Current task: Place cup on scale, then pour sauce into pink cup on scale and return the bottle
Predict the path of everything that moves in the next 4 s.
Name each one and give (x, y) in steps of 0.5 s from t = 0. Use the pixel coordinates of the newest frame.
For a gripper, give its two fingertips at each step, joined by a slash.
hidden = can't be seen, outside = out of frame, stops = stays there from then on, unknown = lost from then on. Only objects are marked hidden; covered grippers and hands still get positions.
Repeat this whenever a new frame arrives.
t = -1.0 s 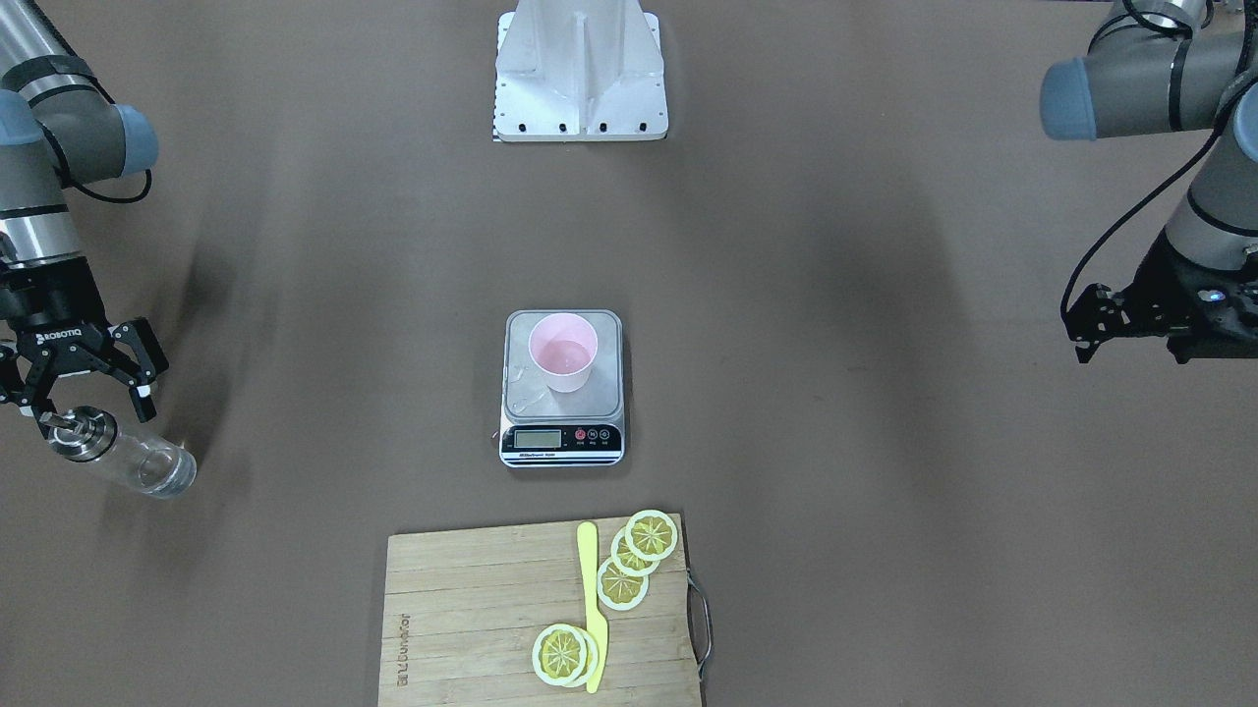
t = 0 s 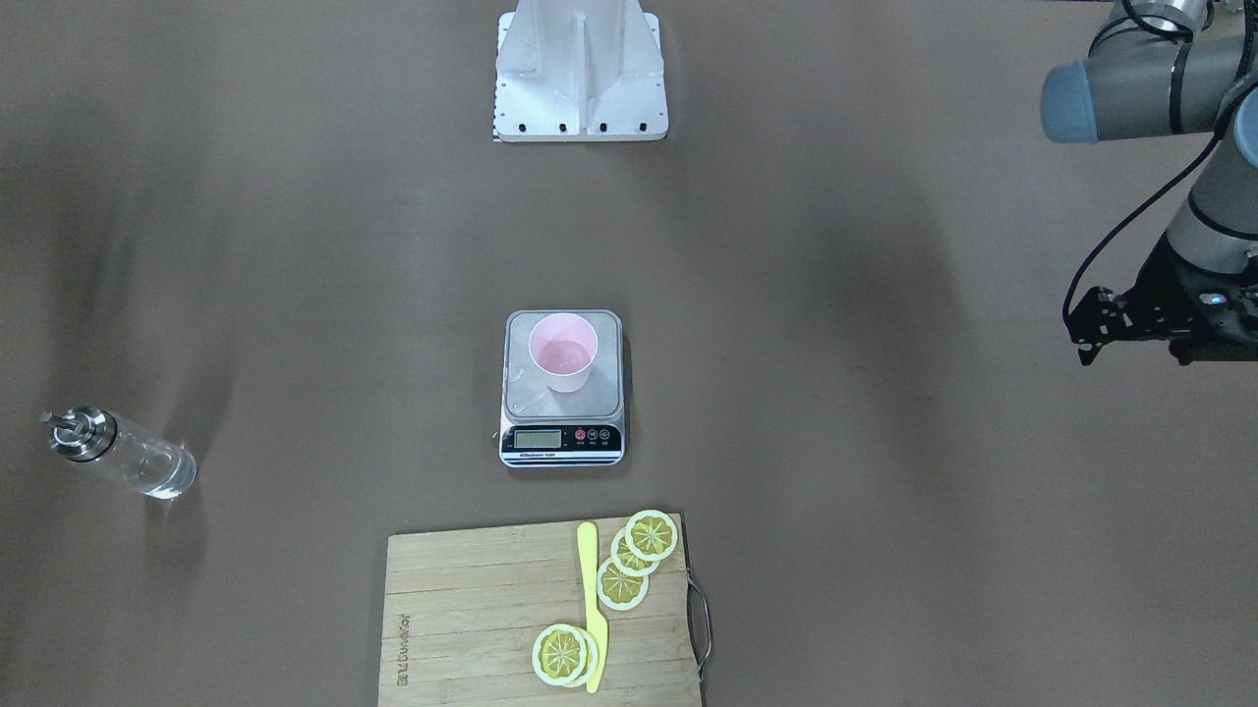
robot's left gripper: (1176, 360)/(1086, 359) (1177, 355)/(1087, 354) (1239, 331)/(1147, 328) outside outside stops

